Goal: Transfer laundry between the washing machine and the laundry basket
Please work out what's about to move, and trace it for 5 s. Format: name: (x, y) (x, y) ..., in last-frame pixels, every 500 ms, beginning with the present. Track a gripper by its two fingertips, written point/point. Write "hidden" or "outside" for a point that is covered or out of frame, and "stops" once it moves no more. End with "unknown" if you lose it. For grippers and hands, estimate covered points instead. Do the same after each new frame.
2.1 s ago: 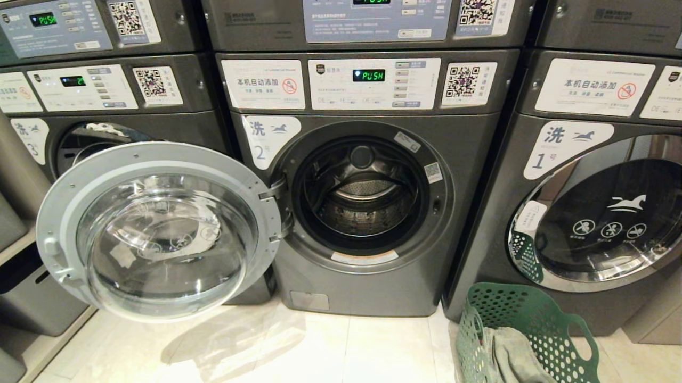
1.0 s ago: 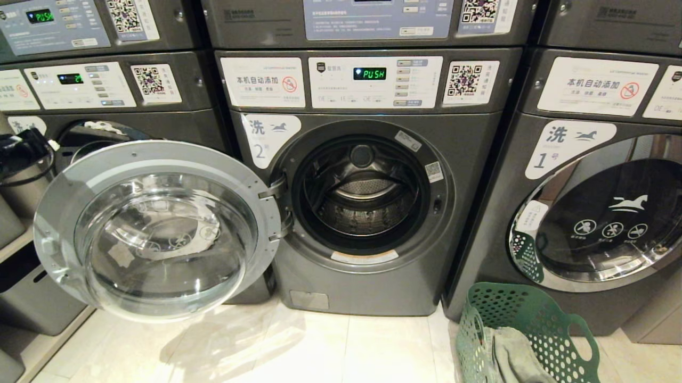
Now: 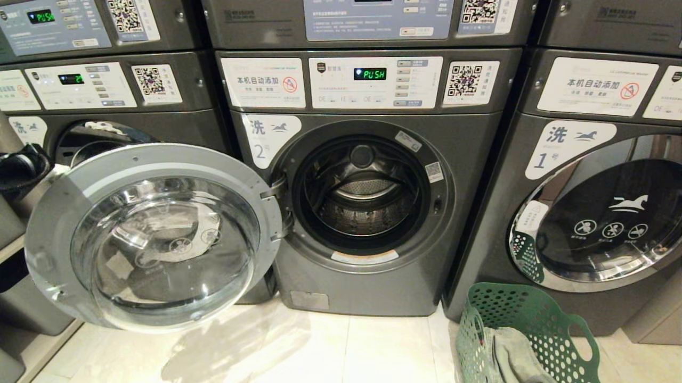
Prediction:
round glass washing machine door: (155, 237) (151, 261) (158, 269) (150, 265) (152, 265) (200, 279) (317, 249) (355, 225) (359, 209) (363, 198) (363, 198)
robot's left gripper: (83, 176)/(84, 175) (76, 189)/(78, 188) (64, 199)/(66, 197) (50, 165)/(52, 163) (82, 205)/(83, 204) (119, 235)/(121, 233) (170, 214)/(171, 212) (140, 213)/(142, 211) (78, 246)/(81, 244) (41, 284)/(43, 282) (20, 289)/(23, 287)
robot's right gripper: outside outside outside outside outside outside outside outside (540, 249)/(598, 232) (444, 221)/(485, 207) (438, 211)/(478, 200)

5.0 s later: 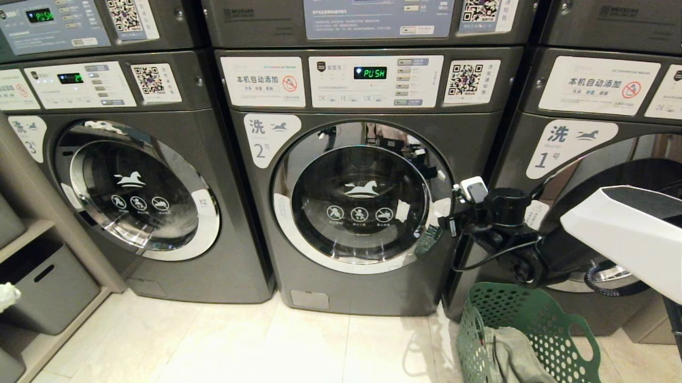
robot's left gripper: (20, 289)/(23, 287) (18, 288)/(21, 286) (20, 288)/(23, 287) (25, 292)/(28, 291) (13, 296)/(16, 295) outside/(2, 295) outside/(1, 296) outside/(1, 299) outside/(3, 299) (0, 301)/(4, 300) outside/(0, 304)
robot's right gripper: (438, 211)/(478, 200) (442, 203)/(480, 195) (444, 209)/(483, 200) (458, 213)/(477, 209) (461, 199)/(462, 198) (453, 192)/(455, 192) (450, 190)/(451, 190) (450, 200)/(451, 200) (449, 201)/(450, 201) (444, 199)/(445, 199) (443, 190)/(444, 190)

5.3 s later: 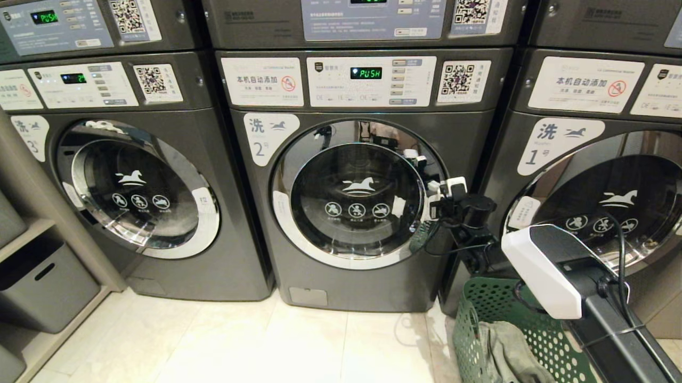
robot's left gripper: outside outside (26, 273)/(29, 272) (65, 348)/(68, 348) outside outside outside outside stops
robot's right gripper: (443, 187)/(444, 187) (443, 200)/(444, 200) (457, 252)/(458, 251) (553, 329)/(555, 328) outside outside outside outside outside stops

